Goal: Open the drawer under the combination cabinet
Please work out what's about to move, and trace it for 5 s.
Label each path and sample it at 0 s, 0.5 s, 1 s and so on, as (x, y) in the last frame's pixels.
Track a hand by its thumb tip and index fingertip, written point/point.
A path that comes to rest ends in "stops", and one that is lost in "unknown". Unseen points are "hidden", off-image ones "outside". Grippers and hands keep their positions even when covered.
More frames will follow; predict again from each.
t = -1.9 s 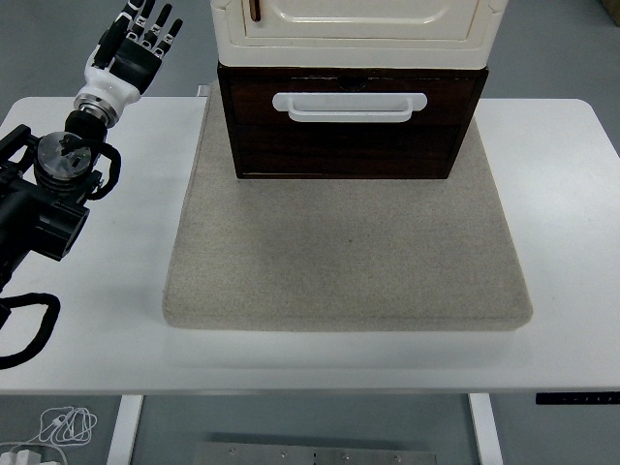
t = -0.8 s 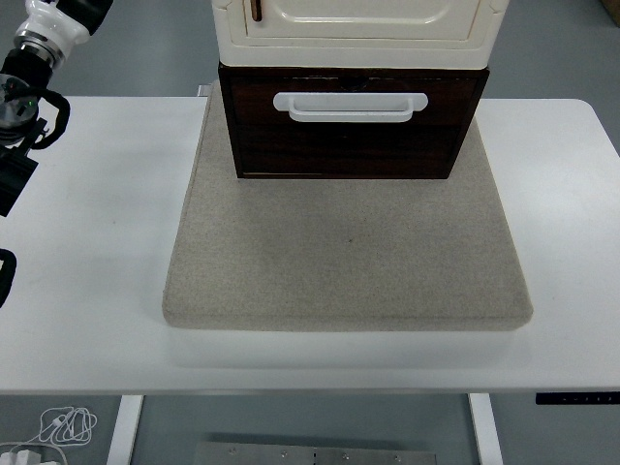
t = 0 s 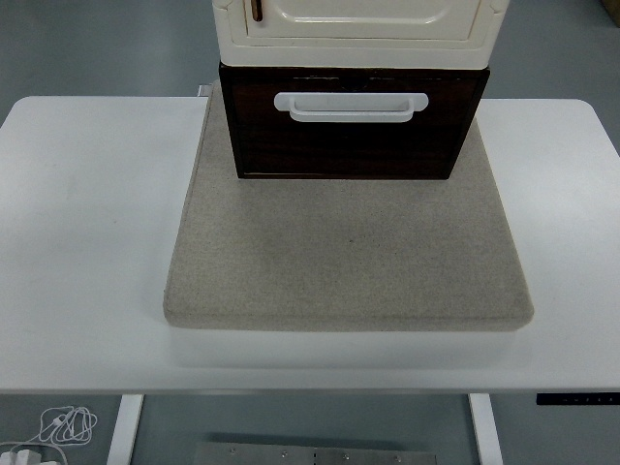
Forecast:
black and white robot hand: outside outside outside (254, 142)/(274, 74) (280, 136)/(292, 72) (294, 132)/(306, 77) (310, 141)/(325, 86) (322, 156)/(336, 101) (330, 161)/(342, 107) (336, 160)/(345, 105) (339, 162)/(347, 107)

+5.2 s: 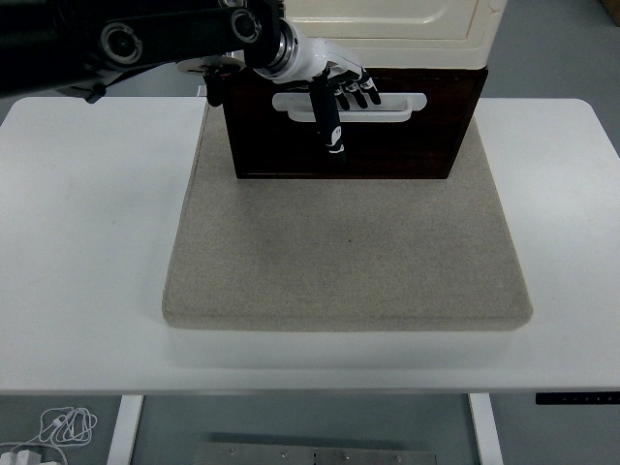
dark wooden drawer with white handle: (352, 102) (352, 102) (353, 105) (354, 110) (354, 110) (354, 115) (355, 118) (355, 122) stops
black and white robot hand: (340, 164)/(347, 108) (341, 169)/(347, 112) (341, 174)/(347, 115) (342, 181)/(349, 121) (340, 180)/(349, 122) (338, 186)/(351, 129) (340, 190)/(355, 137) (338, 196)/(359, 145) (339, 199)/(363, 150) (344, 203)/(369, 154) (347, 202)/(373, 153)

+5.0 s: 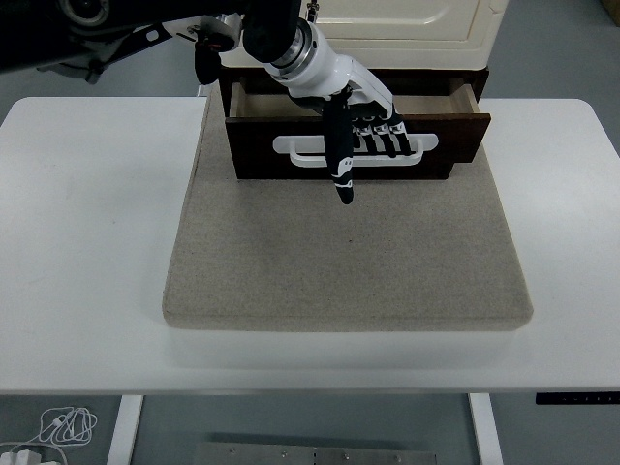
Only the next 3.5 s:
black and white robot hand: (348, 202)/(374, 153) (337, 197)/(363, 149) (386, 162)/(409, 109) outside outside outside (91, 2)/(107, 0) (134, 15)/(147, 0)

